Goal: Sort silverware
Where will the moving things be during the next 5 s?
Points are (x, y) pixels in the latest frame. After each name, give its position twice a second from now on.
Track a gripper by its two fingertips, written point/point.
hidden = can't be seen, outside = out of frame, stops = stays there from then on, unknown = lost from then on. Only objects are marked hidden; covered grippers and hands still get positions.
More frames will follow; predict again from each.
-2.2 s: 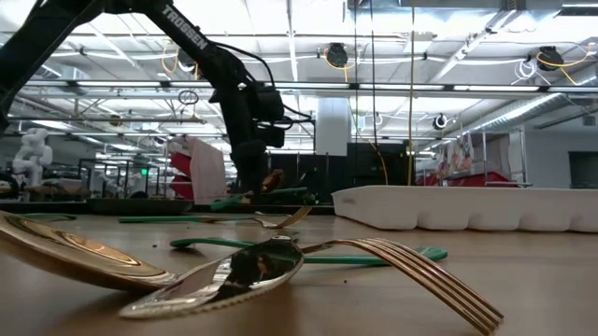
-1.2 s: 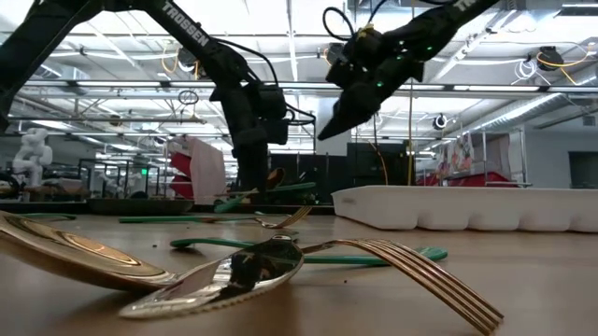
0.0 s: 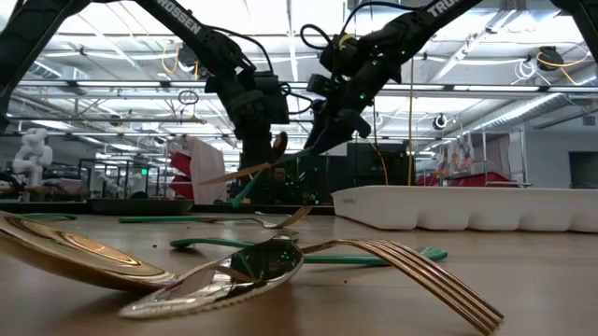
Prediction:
gold knife with green handle: (260, 167) (266, 170) (266, 186) (266, 198) (266, 197) (267, 197) (275, 184) (302, 170) (348, 134) (390, 96) (382, 89)
gold spoon with green handle: (260, 171) (262, 172) (259, 173) (253, 176) (241, 180) (231, 207) (231, 212) stops
robot's left gripper: (274, 163)/(274, 162) (277, 161)/(277, 160) (275, 167)/(275, 166) (266, 171)/(266, 171) (253, 177)/(253, 176) (244, 180)/(245, 179) (253, 162)/(255, 160) (262, 156)/(263, 155) (283, 121)/(285, 119) (341, 68)/(341, 62) (347, 86)/(348, 83)
robot's right gripper: (308, 154)/(303, 149) (305, 151)/(304, 150) (312, 162)/(312, 162) (308, 182)/(308, 182) (310, 181)/(310, 181) (311, 182)/(311, 182) (315, 171)/(315, 171) (340, 149)/(340, 149) (398, 106)/(398, 106) (437, 73)/(437, 73) (430, 64)/(430, 64)

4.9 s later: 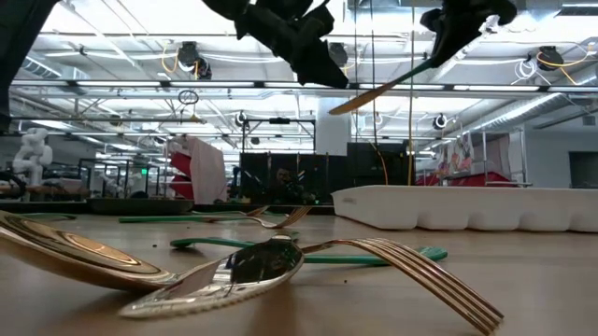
gold knife with green handle: (383, 89) (374, 89) (365, 89) (358, 88) (353, 84) (355, 86) (363, 88) (364, 71) hidden hidden hidden
robot's left gripper: (346, 86)/(347, 82) (343, 94)/(344, 92) (341, 85)/(342, 82) (341, 89)/(342, 86) (343, 106)/(344, 104) (341, 108)/(341, 108) (343, 105)/(343, 105) (367, 62)/(367, 62) outside outside outside
robot's right gripper: (431, 66)/(431, 66) (419, 57)/(419, 57) (416, 67)/(416, 67) (406, 69)/(406, 69) (400, 65)/(400, 65) (400, 65)/(400, 65) (402, 65)/(397, 63) (413, 7)/(416, 15) outside outside outside

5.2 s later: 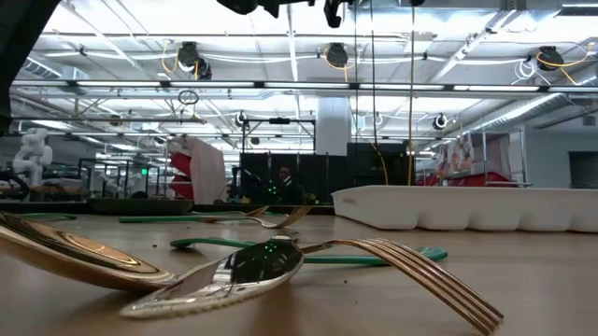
gold knife with green handle: hidden hidden hidden hidden hidden hidden (424, 30) (430, 69) (437, 110) (444, 134) (449, 155)
robot's left gripper: outside outside (390, 4)/outside outside outside outside outside outside outside outside outside
robot's right gripper: outside outside outside outside outside outside (412, 31)/(412, 31) (416, 68)/(416, 68) (427, 111)/(427, 111) (432, 139)/(432, 139) (434, 154)/(434, 154)

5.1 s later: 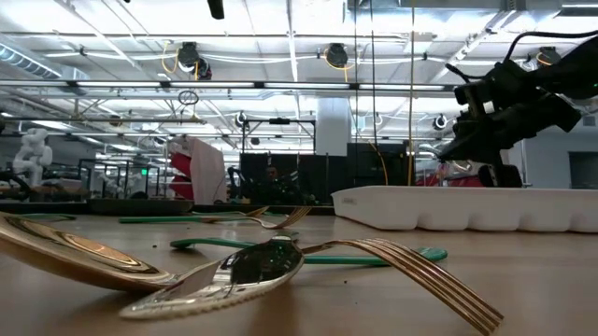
gold knife with green handle: (450, 160) (453, 164) (453, 172) (450, 183) hidden hidden hidden hidden hidden hidden hidden
robot's left gripper: outside outside outside outside outside outside outside outside (261, 4)/outside (259, 84)/(264, 81) (257, 150)/(262, 150)
robot's right gripper: (436, 159)/(436, 159) (441, 169)/(441, 169) (445, 172)/(445, 172) (441, 188)/(441, 188) (446, 205)/(446, 205) (447, 213)/(447, 213) (447, 213)/(449, 215) (427, 190)/(433, 197) (395, 55)/(399, 63) (405, 57)/(411, 65) (407, 62)/(412, 69)

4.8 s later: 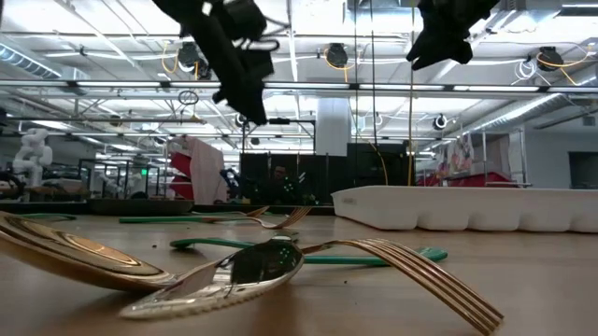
gold spoon with green handle: (231, 213) (231, 213) (231, 213) (231, 213) (231, 213) (231, 213) (231, 213) (230, 213) (230, 211) (247, 204) (266, 192)
robot's left gripper: (261, 128)/(265, 127) (254, 170)/(260, 171) (263, 174)/(269, 175) (266, 184)/(272, 186) (262, 204)/(269, 208) (266, 199)/(272, 203) (261, 202)/(267, 206) (263, 207)/(269, 210) (264, 214)/(264, 214) (276, 206)/(276, 206) (304, 179)/(304, 179)

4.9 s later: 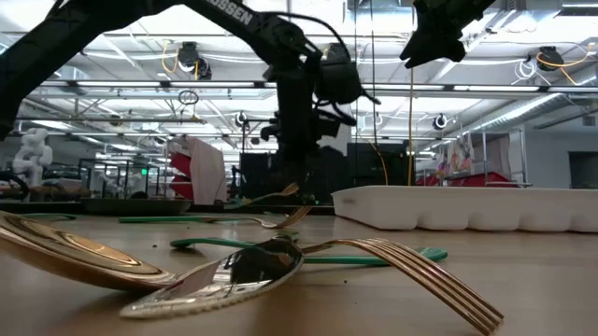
gold spoon with green handle: (262, 197) (306, 143) (374, 64) (399, 47) (409, 91) (422, 153) (420, 186) hidden hidden hidden hidden
robot's left gripper: (301, 184)/(301, 184) (337, 118)/(337, 118) outside (402, 2)/(402, 2) (419, 73)/(419, 73) (437, 155)/(437, 155) (434, 195)/(434, 195) (434, 195)/(433, 197) (430, 194)/(429, 197) (420, 194)/(419, 197) (419, 185)/(413, 193)
robot's right gripper: (400, 59)/(405, 66) (423, 38)/(428, 44) (457, 23)/(461, 29) (472, 20)/(476, 27) (472, 20)/(476, 27) (475, 23)/(479, 30) (479, 25)/(482, 32) (480, 26)/(483, 33) (480, 27)/(483, 33) (480, 27)/(483, 33) (483, 28)/(486, 37)

